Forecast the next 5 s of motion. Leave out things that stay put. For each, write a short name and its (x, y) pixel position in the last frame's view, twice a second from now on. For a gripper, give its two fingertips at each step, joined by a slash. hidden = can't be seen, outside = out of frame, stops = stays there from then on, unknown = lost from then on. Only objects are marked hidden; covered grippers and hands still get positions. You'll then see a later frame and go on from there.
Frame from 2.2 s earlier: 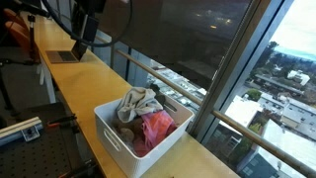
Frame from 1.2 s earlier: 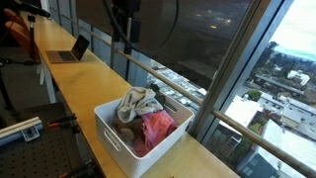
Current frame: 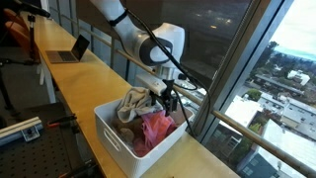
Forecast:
pink and orange garment: (155, 131) (155, 133) (154, 134) (163, 120) (173, 106) (185, 78) (178, 36) (145, 26) (124, 42) (116, 68) (109, 92)
beige towel: (138, 104) (137, 106) (137, 107) (140, 106) (143, 105) (148, 95) (148, 71) (125, 59) (107, 64) (102, 77) (98, 89)
gripper: (167, 116)/(154, 106) (165, 133)/(153, 122) (159, 133)/(152, 127) (158, 127)/(157, 126) (169, 107)/(169, 106) (190, 58)/(189, 57) outside outside (124, 17)/(124, 17) (118, 33)/(117, 33) (117, 41)/(113, 39)

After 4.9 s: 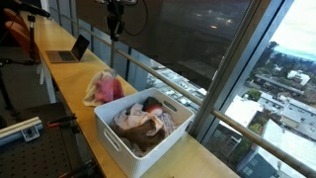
pink and orange garment: (109, 91) (108, 96) (107, 100) stops
beige towel: (98, 89) (97, 92) (97, 95) stops
plush radish with green leaves: (153, 106) (153, 106) (153, 106) (153, 106) (153, 106) (153, 106) (153, 106) (153, 106) (152, 105) (145, 97) (131, 82)
gripper: (116, 41)/(113, 39) (131, 47)/(124, 43) (162, 71)/(152, 64) (170, 98)/(160, 88) (168, 109)/(159, 99) (162, 110)/(155, 100) (158, 112)/(151, 101) (159, 113)/(152, 104) (155, 113)/(152, 109) (160, 91)/(159, 90) (148, 53)/(147, 52)

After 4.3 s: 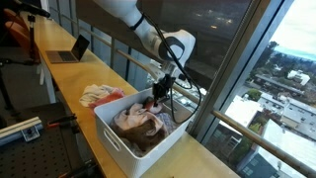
plush radish with green leaves: (152, 105) (137, 89) (123, 73) (114, 72) (113, 93) hidden hidden hidden hidden hidden hidden
brown plush animal: (138, 136) (138, 136) (138, 136) (138, 136) (138, 136) (138, 136) (138, 136) (138, 136) (138, 138) (138, 136) (136, 128)
gripper: (155, 107)/(154, 105) (161, 68)/(160, 67) (130, 55)/(129, 54) (115, 68)/(114, 67) (126, 70)/(120, 65) (156, 96)/(148, 85) (155, 115)/(147, 103) (150, 129)/(142, 117) (148, 135)/(140, 123) (146, 132)/(142, 126) (148, 123)/(146, 120)

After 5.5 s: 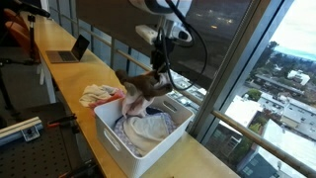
brown plush animal: (143, 85) (131, 36) (112, 30) (105, 91) (109, 93) stops
pale pink garment: (141, 98) (136, 54) (117, 48) (113, 87) (112, 90) stops
cream cloth: (145, 133) (145, 133) (145, 133) (145, 133) (145, 133) (145, 133) (145, 133) (145, 133) (144, 134) (147, 129) (150, 122)
gripper: (156, 79)/(154, 77) (144, 29)/(141, 27) (124, 25)/(122, 24) (122, 39)/(117, 35) (148, 58)/(139, 50) (167, 101)/(158, 90) (167, 117)/(158, 105) (163, 123)/(155, 112) (155, 134)/(148, 123) (154, 131)/(150, 124) (155, 118)/(155, 117)

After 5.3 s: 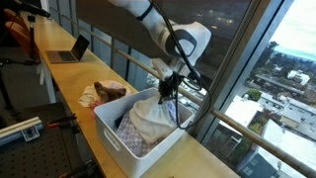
cream cloth: (152, 119) (159, 76) (141, 30) (112, 15) (97, 15) (104, 28) (105, 49) (102, 86) stops
purple checkered garment: (146, 129) (152, 102) (143, 59) (112, 42) (98, 42) (107, 55) (111, 68) (117, 89) stops
gripper: (159, 104)/(159, 103) (167, 60)/(166, 59) (148, 10)/(147, 10) outside outside (111, 12)/(110, 11) (114, 23)/(111, 21) (131, 33)/(125, 28) (156, 71)/(148, 61) (161, 102)/(153, 91) (159, 116)/(151, 105)

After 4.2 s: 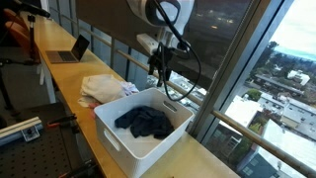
dark navy garment: (146, 122) (146, 122) (146, 122) (146, 122) (145, 123) (152, 116) (157, 87) (138, 58) (101, 52) (79, 76) (73, 87)
gripper: (158, 86)/(150, 75) (162, 109)/(154, 98) (156, 120)/(149, 108) (151, 125)/(144, 114) (144, 125)/(139, 117) (152, 111)/(151, 109) (164, 72)/(162, 70) (138, 41)/(136, 39) (98, 35)/(96, 34) (89, 43)/(83, 39) (111, 43)/(102, 36)

